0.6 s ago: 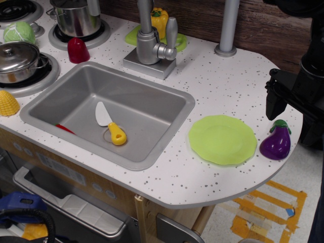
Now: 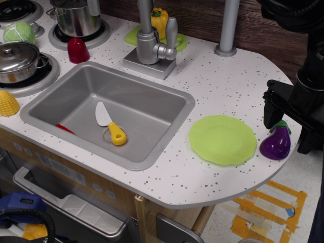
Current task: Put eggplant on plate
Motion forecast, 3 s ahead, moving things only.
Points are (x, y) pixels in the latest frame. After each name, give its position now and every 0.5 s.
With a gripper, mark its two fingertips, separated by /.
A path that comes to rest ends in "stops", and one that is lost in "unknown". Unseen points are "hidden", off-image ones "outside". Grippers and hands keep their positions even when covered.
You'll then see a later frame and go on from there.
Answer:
purple toy eggplant: (276, 142) (276, 142) (276, 142) (276, 142) (275, 145) (270, 145) (252, 130)
light green plate: (223, 140) (223, 140) (223, 140) (223, 140) (222, 139) (220, 139) (214, 137)
black robot gripper: (268, 128)/(302, 153) (266, 131)/(299, 154) (265, 133)/(297, 156) (264, 136)/(294, 157) (263, 138)/(291, 158) (260, 138)/(286, 156) (244, 123)/(268, 141)

